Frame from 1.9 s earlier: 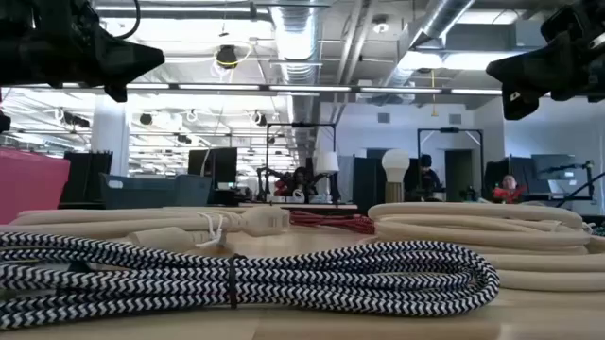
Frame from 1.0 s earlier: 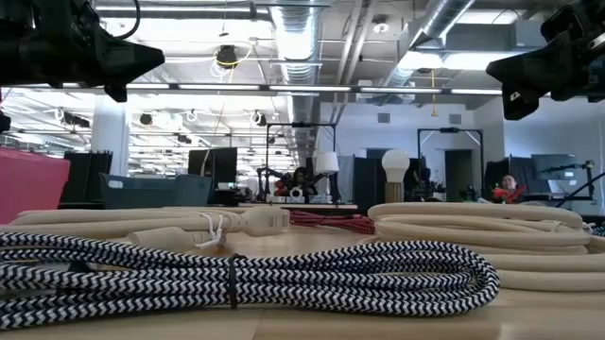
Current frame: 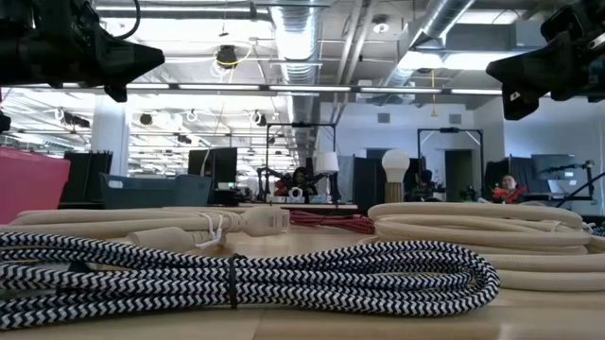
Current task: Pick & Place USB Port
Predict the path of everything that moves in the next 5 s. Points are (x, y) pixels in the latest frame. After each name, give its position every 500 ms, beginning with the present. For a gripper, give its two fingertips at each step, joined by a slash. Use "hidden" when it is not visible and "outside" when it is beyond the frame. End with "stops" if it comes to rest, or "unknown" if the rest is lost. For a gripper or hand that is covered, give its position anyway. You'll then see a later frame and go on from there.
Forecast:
robot's left gripper: (164, 60)/(162, 56) (164, 59)/(162, 56) (164, 59)/(162, 56) (164, 58)/(162, 55) (163, 51)/(162, 48) (168, 35)/(166, 29) (212, 27)/(212, 22) (203, 32)/(204, 28) (198, 45)/(199, 40) (201, 35)/(201, 30) (201, 34)/(201, 30)
robot's right gripper: (489, 69)/(489, 69) (489, 69)/(489, 69) (489, 68)/(489, 68) (483, 71)/(483, 71) (480, 51)/(480, 51) (487, 17)/(487, 17) (474, 38)/(474, 38) (462, 36)/(462, 36) (470, 78)/(470, 78) (440, 62)/(440, 62) (444, 98)/(440, 106)

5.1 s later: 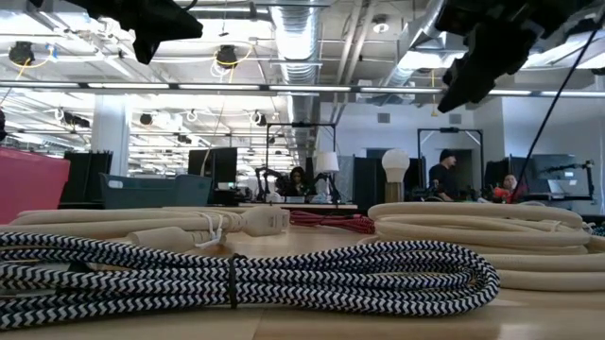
dark purple braided cable bundle: (382, 220) (382, 220) (382, 220) (383, 220) (387, 211) (372, 152) (342, 46) (285, 32) (242, 23) (236, 21) (229, 21)
red braided cable bundle: (327, 222) (327, 222) (327, 222) (327, 222) (326, 218) (314, 204) (317, 217) stops
robot's left gripper: (201, 34)/(201, 29) (201, 35)/(201, 30) (201, 35)/(201, 30) (201, 35)/(201, 30) (201, 35)/(201, 30) (201, 35)/(201, 30) (203, 28)/(203, 21) (218, 13)/outside (219, 9)/outside (219, 2)/outside (218, 1)/(218, 1)
robot's right gripper: (445, 99)/(438, 109) (435, 160)/(426, 163) (418, 201)/(406, 195) (434, 239)/(411, 229) (426, 237)/(421, 235) (396, 161)/(396, 161) (360, 48)/(360, 48) (292, 43)/(292, 44) (247, 34)/(247, 35) (244, 30)/(245, 31) (250, 18)/(254, 25)

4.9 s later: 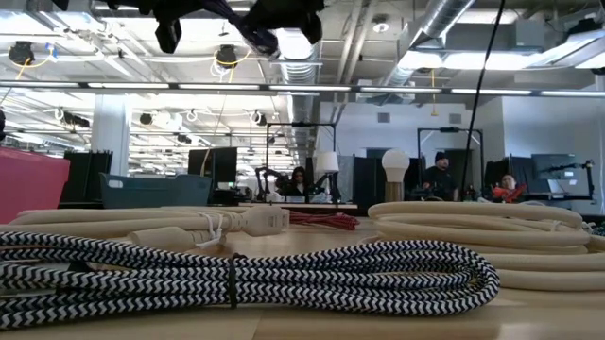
dark purple braided cable bundle: (234, 20) (206, 26) (163, 68) (161, 102) (159, 135) (159, 164) (161, 173) (163, 166) (168, 150) (168, 150) (157, 172)
robot's left gripper: (218, 0)/outside (192, 7)/(192, 7) (156, 52)/(156, 52) (150, 102)/(151, 102) (160, 137)/(161, 137) (161, 156)/(162, 156) (158, 162)/(165, 160) (161, 150)/(172, 146) (163, 138)/(173, 135) (174, 111)/(183, 108) (147, 159)/(157, 159)
robot's right gripper: (246, 22)/(248, 27) (284, 9)/(287, 15) (337, 3)/(339, 8) outside outside outside stops

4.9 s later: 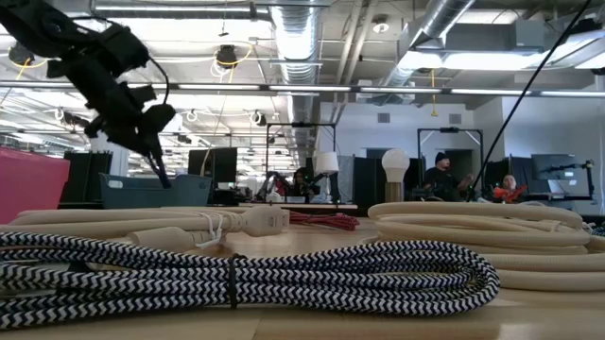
dark purple braided cable bundle: (159, 170) (149, 181) (145, 188) stops
robot's left gripper: (150, 153)/(160, 152) (128, 180)/(140, 179) (133, 183)/(144, 179) (192, 125)/(195, 110) (222, 30)/(219, 21) outside outside outside stops
robot's right gripper: outside outside outside outside outside outside outside outside/(440, 0) (413, 62)/(415, 67) (443, 111)/(444, 114) (437, 161)/(440, 158)

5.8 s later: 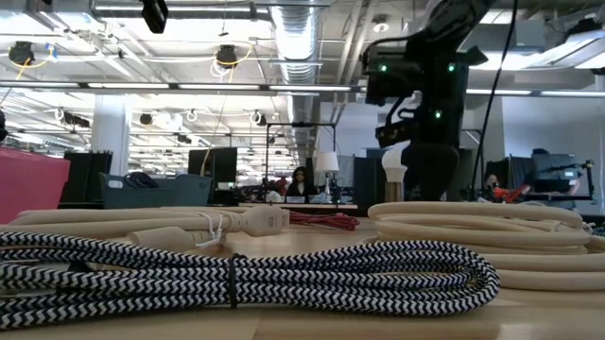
coiled beige power cord: hidden hidden (423, 187) (412, 117) (389, 55) (354, 32) (321, 25) (297, 18) (279, 10) (283, 3) (292, 6)
robot's right gripper: (423, 216)/(427, 208) (423, 225)/(424, 221) (412, 179)/(412, 179) (410, 90)/(410, 91) (400, 17)/(400, 17) outside outside outside outside outside outside

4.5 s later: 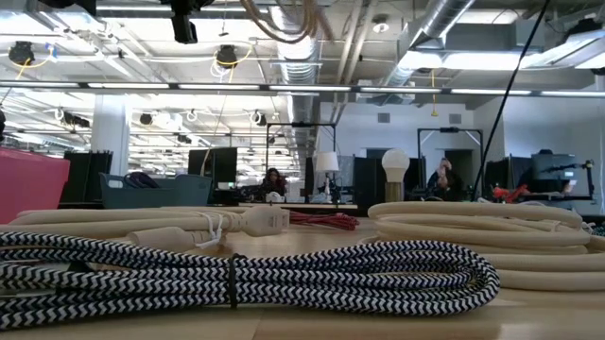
coiled beige power cord: (283, 3) (292, 6) (291, 6) (278, 3) (274, 4) (274, 8) (255, 9) (210, 11) (122, 22) (27, 29) (3, 71)

